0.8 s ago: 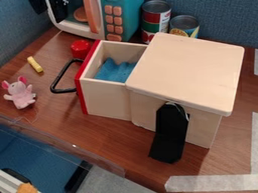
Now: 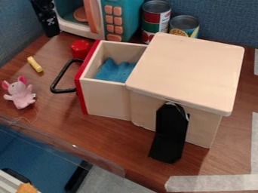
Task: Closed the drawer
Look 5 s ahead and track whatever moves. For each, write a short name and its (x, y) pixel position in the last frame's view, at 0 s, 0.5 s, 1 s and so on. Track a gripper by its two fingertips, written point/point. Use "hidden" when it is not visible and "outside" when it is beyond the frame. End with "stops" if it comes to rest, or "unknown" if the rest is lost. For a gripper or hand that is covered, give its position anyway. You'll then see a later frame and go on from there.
wooden drawer with red front and black handle: (112, 79) (112, 79) (112, 79) (112, 79) (112, 79) (112, 79) (112, 79) (113, 79) (122, 80) (133, 81) (150, 83)
black robot gripper: (50, 37)/(55, 35) (38, 48)/(44, 47) (27, 60)/(33, 58) (35, 68)/(39, 66) (42, 76)/(46, 74) (47, 84)/(51, 81) (47, 87)/(51, 85) (46, 91)/(50, 88) (57, 86)/(61, 83) (72, 78)/(76, 76) (89, 76)/(92, 73)

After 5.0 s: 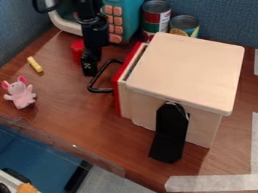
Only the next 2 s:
wooden drawer with red front and black handle: (150, 83) (164, 87) (168, 88) stops
black robot gripper: (89, 76)/(92, 73) (101, 84)/(105, 81) (104, 87)/(108, 85) (78, 66)/(83, 63) (63, 53)/(68, 51)

